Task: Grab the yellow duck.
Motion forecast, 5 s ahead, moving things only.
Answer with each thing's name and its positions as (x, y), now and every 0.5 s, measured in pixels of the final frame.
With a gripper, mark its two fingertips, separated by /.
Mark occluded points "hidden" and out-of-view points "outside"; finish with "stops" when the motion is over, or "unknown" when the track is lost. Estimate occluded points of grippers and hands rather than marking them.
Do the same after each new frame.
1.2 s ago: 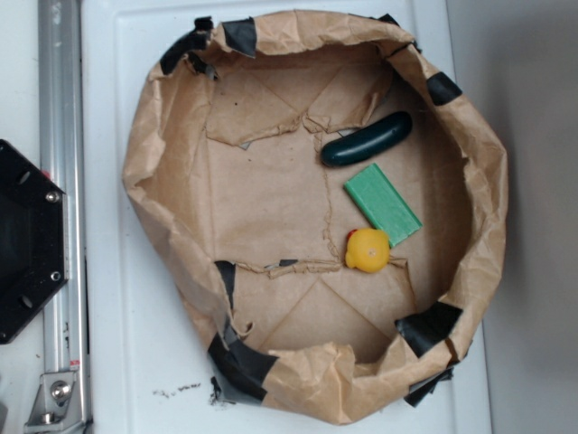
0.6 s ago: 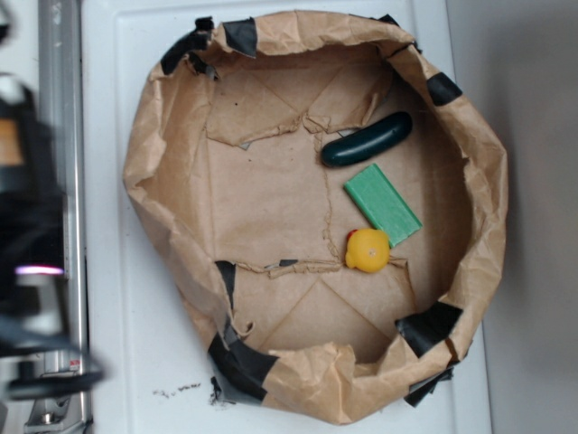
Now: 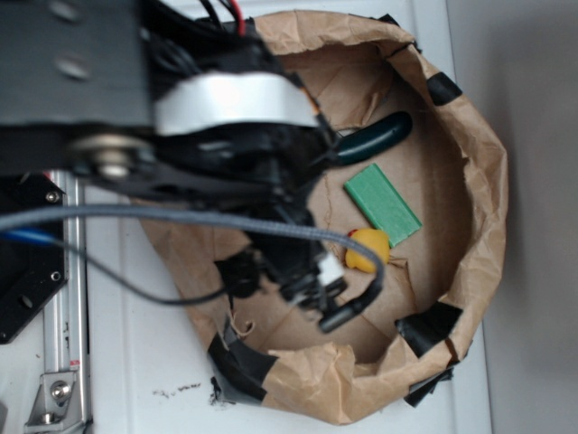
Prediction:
yellow rubber duck: (368, 250) hidden hidden hidden hidden hidden hidden (359, 253) (356, 254) (349, 254) (342, 253)
green rectangular block: (383, 205) (383, 205) (383, 205) (383, 205) (383, 205) hidden hidden (387, 197) stops
black robot gripper: (312, 163)/(244, 203) (329, 168)/(265, 207) (345, 174)/(285, 211) (362, 185)/(304, 221) (379, 199)/(321, 235) (388, 205)/(326, 242) (392, 214)/(331, 250) (389, 228)/(336, 259) (381, 236)/(340, 259) (373, 239)/(332, 259) (364, 241)/(324, 259)

